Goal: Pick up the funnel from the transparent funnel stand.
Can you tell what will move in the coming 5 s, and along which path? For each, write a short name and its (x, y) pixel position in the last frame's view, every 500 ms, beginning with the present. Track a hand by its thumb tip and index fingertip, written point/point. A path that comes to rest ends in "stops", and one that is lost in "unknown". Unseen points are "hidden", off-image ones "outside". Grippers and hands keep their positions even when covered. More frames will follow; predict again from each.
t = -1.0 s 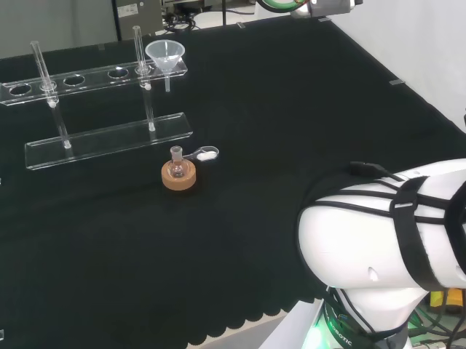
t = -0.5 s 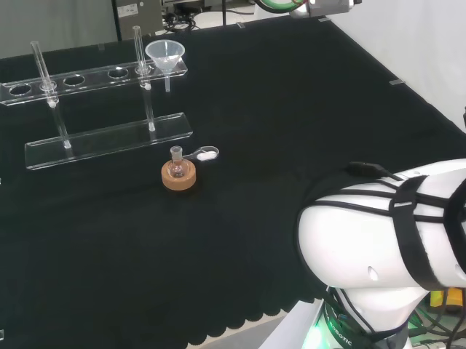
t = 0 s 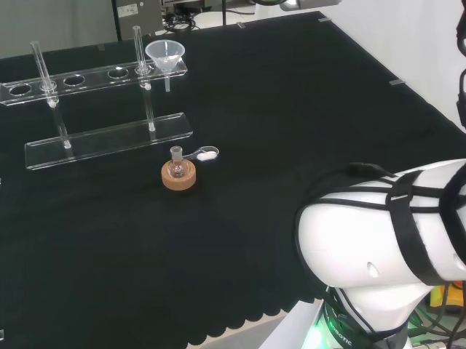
five-fingered robot hand: outside outside outside (190, 18)/(185, 3) (172, 30)/(166, 8) (166, 41)/(161, 14) (160, 53)/(155, 20) (156, 61)/(152, 25) (157, 63)/(153, 28) (160, 66)/(153, 30) (160, 68)/(153, 32)

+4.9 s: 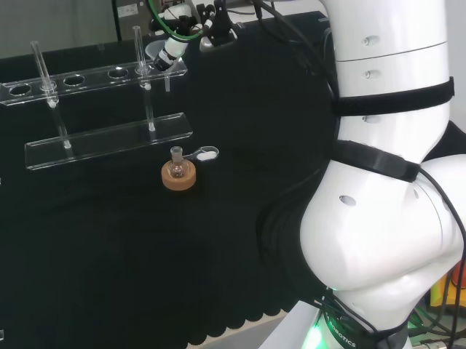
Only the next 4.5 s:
clear plastic funnel: (165, 58) (165, 58) (165, 58) (165, 58) (165, 59) (164, 54) (165, 44) (167, 32) (168, 24) (170, 15)
five-fingered robot hand: (160, 68)/(153, 31) (161, 71)/(152, 34) (162, 74)/(154, 39) (164, 75)/(157, 44) (165, 74)/(157, 46) (164, 69)/(156, 40) (164, 58)/(157, 30) (167, 45)/(159, 18) (168, 37)/(161, 11) (170, 30)/(163, 4)

